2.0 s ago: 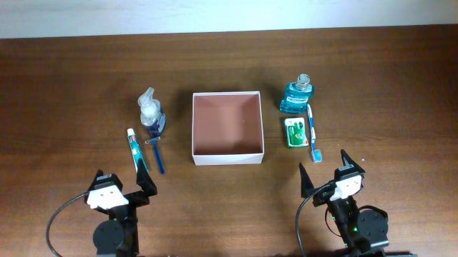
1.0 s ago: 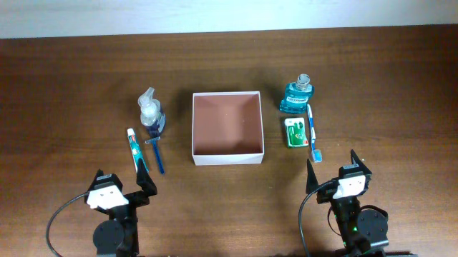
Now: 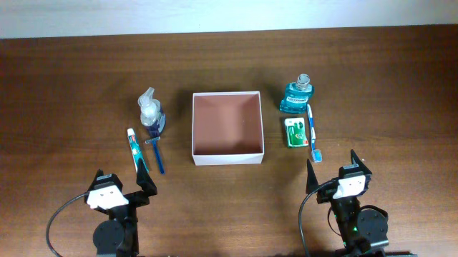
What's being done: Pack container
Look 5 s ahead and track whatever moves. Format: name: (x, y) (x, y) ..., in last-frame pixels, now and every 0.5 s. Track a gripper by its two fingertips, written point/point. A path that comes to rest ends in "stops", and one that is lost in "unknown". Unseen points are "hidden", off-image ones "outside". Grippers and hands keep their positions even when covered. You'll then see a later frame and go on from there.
robot's right gripper: (309, 161)/(347, 153) (309, 161)/(347, 153) (309, 161)/(347, 153) (309, 161)/(347, 153) (290, 173)/(321, 156) (303, 124)/(340, 114) (281, 82)/(315, 79) (292, 75)/(321, 74) (292, 84)/(312, 84) (297, 81)/(307, 81) (296, 80)/(307, 81)

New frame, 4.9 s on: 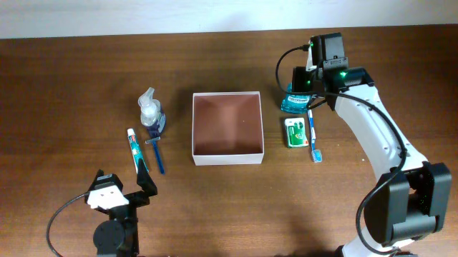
teal mouthwash bottle: (298, 96) (294, 90) (290, 83) (278, 76) (261, 80) (251, 88) (246, 95) (248, 98) (250, 102) stops
robot's right gripper: (294, 80)/(310, 81) (299, 81)/(306, 81) (292, 80)/(298, 79) (272, 63)/(279, 62) (255, 66)/(262, 64) (245, 77)/(251, 75) (241, 78)/(247, 77) (239, 83)/(245, 82) (240, 86)/(245, 85) (237, 88)/(250, 86) (245, 86)/(270, 82)

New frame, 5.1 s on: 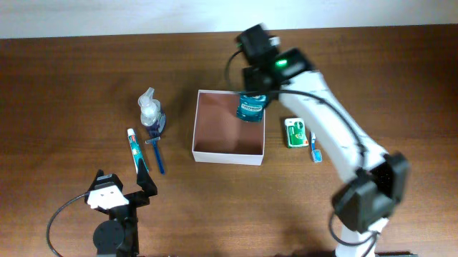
robot's right gripper: (260, 81)/(285, 79) (301, 98)/(327, 98) (292, 116)/(292, 116) (278, 111)/(278, 111) (271, 108)/(271, 108) (263, 104)/(263, 104) (269, 112)/(270, 112) (288, 123)/(305, 123) (291, 124)/(309, 122) (281, 131)/(300, 128) (283, 132)/(303, 131)

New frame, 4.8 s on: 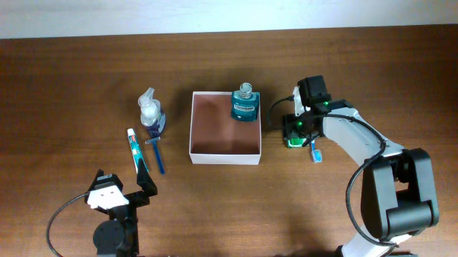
green and white soap pack: (296, 133) (295, 133) (299, 133) hidden hidden hidden hidden hidden (240, 143) stops
robot's right gripper: (284, 131)/(304, 129) (288, 136)/(300, 135) (290, 138)/(300, 137) (281, 126)/(292, 125) (244, 133)/(255, 132) (239, 132)/(250, 132) (240, 133)/(251, 133) (238, 134)/(252, 134) (266, 133)/(283, 132) (304, 124)/(332, 125) (307, 126)/(328, 126)

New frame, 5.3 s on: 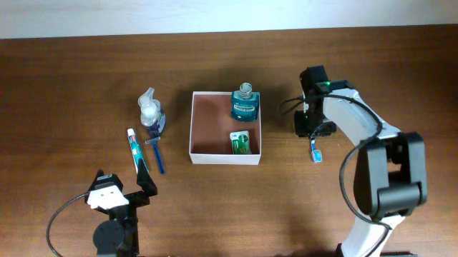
robot's left gripper: (104, 171)/(141, 161) (104, 171)/(141, 161) (104, 171)/(141, 161) (104, 171)/(141, 161) (104, 171)/(141, 161) (107, 168)/(144, 160) (110, 154)/(152, 154) (117, 110)/(156, 109) (128, 101)/(161, 99) (145, 94)/(163, 95) (142, 95)/(159, 96)
robot's right gripper: (303, 133)/(315, 133) (305, 137)/(314, 137) (313, 135)/(313, 135) (304, 134)/(326, 134) (299, 133)/(329, 133) stops

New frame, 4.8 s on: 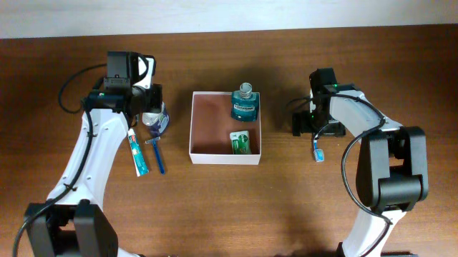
clear pump bottle with purple liquid: (154, 115) (154, 117) (152, 116) (147, 112) (165, 96) (203, 94) (206, 92) (205, 96) (204, 100) (203, 104) (203, 106)
robot's left gripper: (143, 94)/(160, 95) (144, 99)/(161, 101) (149, 100)/(156, 101) (143, 90)/(151, 91) (159, 77)/(166, 79) (203, 77)/(209, 82) (207, 75)/(213, 79) (207, 80)/(213, 84) (207, 79)/(213, 83) (207, 81)/(214, 86) (202, 76)/(218, 87)

